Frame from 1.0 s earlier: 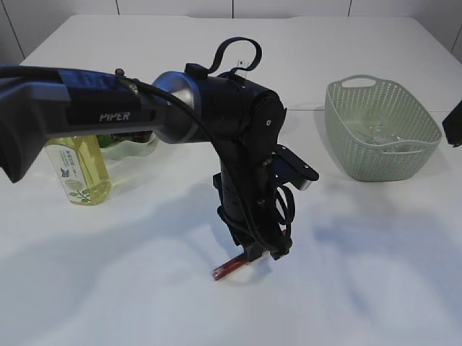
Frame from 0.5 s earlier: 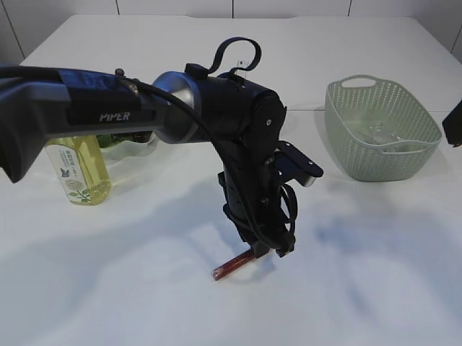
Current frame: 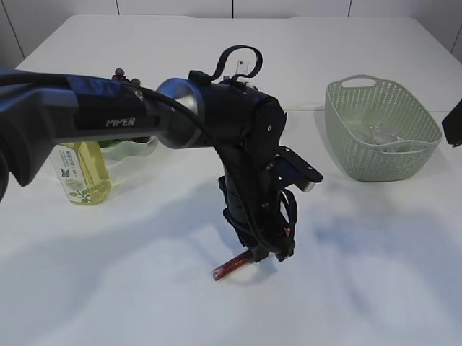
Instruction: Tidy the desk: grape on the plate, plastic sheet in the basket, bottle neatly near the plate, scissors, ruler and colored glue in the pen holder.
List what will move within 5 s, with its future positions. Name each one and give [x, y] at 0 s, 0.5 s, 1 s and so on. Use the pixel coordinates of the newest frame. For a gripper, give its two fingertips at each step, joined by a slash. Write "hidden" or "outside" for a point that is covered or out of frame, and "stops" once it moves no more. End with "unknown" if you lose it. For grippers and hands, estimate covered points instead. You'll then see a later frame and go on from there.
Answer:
red glitter glue tube: [252, 254] [252, 254] [252, 254] [253, 254] [243, 260] [228, 238] [230, 199] [242, 63] [242, 45] [241, 44] [240, 48]
robot's left gripper: [248, 242]/[257, 254] [248, 243]/[257, 255] [248, 243]/[257, 254] [248, 248]/[257, 259] [249, 253]/[252, 257] [231, 235]/[234, 238] [225, 208]/[229, 211] [240, 68]/[244, 69] [234, 35]/[238, 35] [240, 45]/[245, 45] [234, 49]/[239, 50]
robot's right gripper: [452, 134]/outside [451, 134]/outside [449, 134]/outside [448, 134]/outside [448, 134]/outside [448, 134]/outside [448, 134]/outside [447, 135]/outside [445, 130]/outside [444, 127]/outside [442, 123]/outside

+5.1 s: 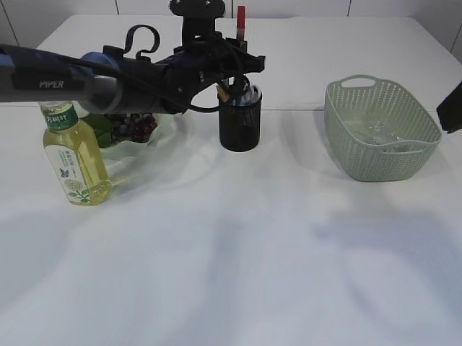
red glitter glue tube: [240, 48] [239, 79] [237, 113] stops
robot's left gripper: [236, 47]/[241, 47] [239, 53]/[244, 54] [234, 56]/[250, 58] [218, 14]/[239, 16] outside [42, 24]/[66, 26] outside outside stops
robot's right gripper: [442, 122]/outside [442, 121]/outside [442, 121]/outside [440, 120]/outside [439, 132]/outside [441, 136]/outside outside outside outside outside outside

